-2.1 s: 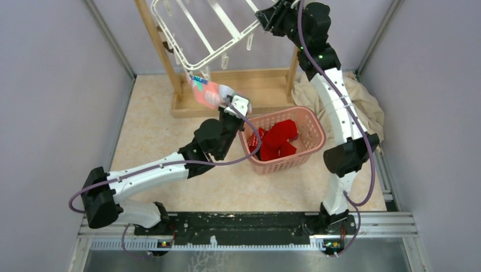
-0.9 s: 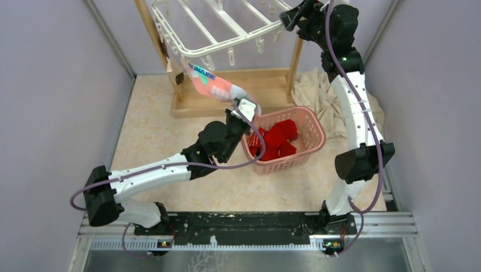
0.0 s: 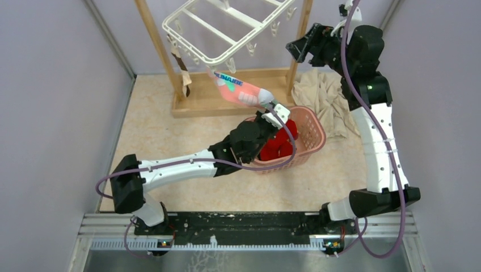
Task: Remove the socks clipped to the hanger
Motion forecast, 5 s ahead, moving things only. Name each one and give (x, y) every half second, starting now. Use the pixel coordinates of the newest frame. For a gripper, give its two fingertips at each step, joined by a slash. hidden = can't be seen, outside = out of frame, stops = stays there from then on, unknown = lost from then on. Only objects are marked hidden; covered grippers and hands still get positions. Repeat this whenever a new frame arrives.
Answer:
pink patterned sock: (241, 90) (239, 94) (238, 98) (233, 100) stops
robot's left gripper: (279, 110)/(279, 110) (283, 115)/(283, 115) (270, 123)/(270, 123) (261, 125)/(261, 125) (260, 127)/(260, 127) stops
robot's right gripper: (288, 45)/(307, 46) (278, 53)/(292, 49) (254, 72)/(268, 64) (245, 88)/(260, 80) (237, 89)/(252, 80) (231, 93)/(246, 83) (221, 96)/(236, 86) (219, 91)/(235, 82) stops

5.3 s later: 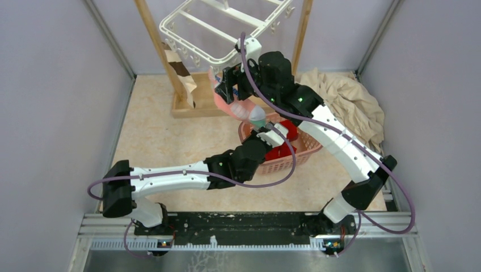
robot's right gripper: (215, 90)/(232, 80) (215, 90)/(232, 80) (214, 91)/(231, 81) (214, 90)/(231, 81) (210, 90)/(227, 80) (206, 83)/(223, 73) (201, 75)/(218, 66) (203, 73)/(222, 64) (204, 77)/(224, 66) (207, 71)/(226, 61) (204, 69)/(223, 60)

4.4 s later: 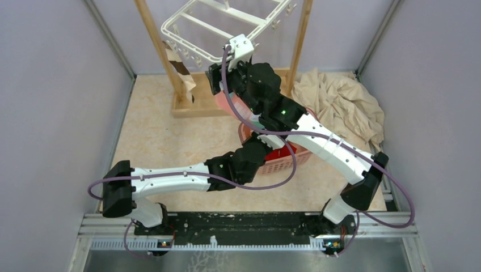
robot's right gripper: (206, 72)/(226, 61) (205, 69)/(224, 60) (203, 71)/(220, 61) (196, 73)/(214, 62) (196, 71)/(214, 60) (197, 68)/(215, 58) (201, 60)/(209, 56) (202, 61)/(208, 58) (197, 65)/(211, 58) (195, 65)/(214, 56) (193, 66)/(215, 56)

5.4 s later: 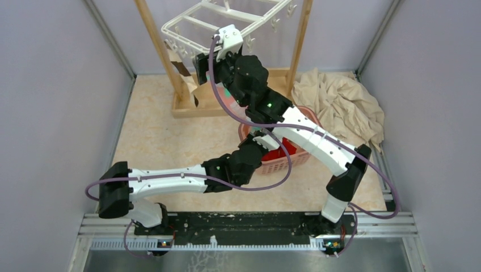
robot's right gripper: (193, 61)/(217, 50) (196, 65)/(218, 55) (213, 91)/(233, 80) (224, 104)/(243, 90) (237, 104)/(259, 91) (232, 94)/(254, 81) (223, 70)/(237, 63) (221, 73)/(236, 65) (220, 67)/(234, 61) (219, 64)/(231, 59) (218, 64)/(226, 61)

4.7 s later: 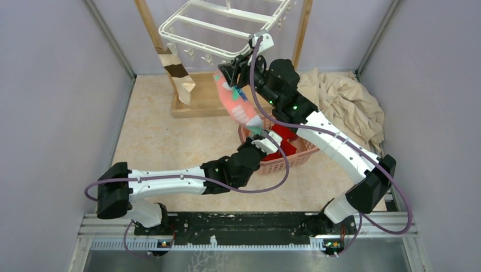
pink patterned sock: (237, 101) (236, 101) (236, 101) (236, 100) (236, 99) (237, 103) (246, 124) (254, 142) (256, 139) (261, 133) (274, 132)
brown and cream striped sock: (177, 74) (186, 77) (185, 77) (184, 77) (184, 77) (188, 78) (190, 78) (190, 79) (185, 76) (177, 75) (181, 75)
robot's left gripper: (258, 136)/(258, 136) (258, 136)/(258, 136) (258, 136)/(258, 136) (258, 136)/(258, 136) (258, 136)/(258, 136) (258, 137)/(258, 137) (269, 145)/(269, 145) (274, 145)/(274, 145) (278, 141)/(278, 141) (287, 131)/(287, 131) (294, 117)/(294, 117)
robot's right gripper: (219, 65)/(229, 60) (215, 65)/(228, 58) (219, 61)/(223, 59) (217, 62)/(225, 58) (218, 58)/(223, 56) (219, 58)/(223, 56) (221, 59)/(225, 57) (223, 58)/(227, 56) (226, 69)/(237, 64) (243, 76)/(261, 69) (269, 75)/(290, 72)

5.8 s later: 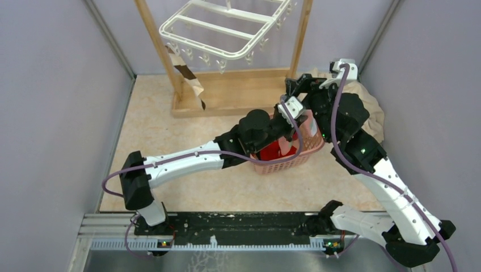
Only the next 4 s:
pink patterned sock: (295, 131) (279, 129) (274, 125) (252, 114) (262, 124) (273, 133) (278, 138) stops
robot's left gripper: (305, 114)/(307, 116) (285, 112)/(302, 130) (267, 111)/(286, 129) (244, 106)/(264, 122) (287, 109)/(302, 125) (273, 133)/(281, 144) (242, 116)/(255, 132) (219, 121)/(238, 132) (227, 123)/(244, 134)
robot's right gripper: (288, 78)/(310, 79) (277, 78)/(300, 77) (257, 66)/(278, 59) (231, 67)/(248, 58) (271, 67)/(293, 64) (298, 96)/(320, 97) (249, 93)/(264, 88) (227, 83)/(246, 78) (241, 57)/(260, 57)

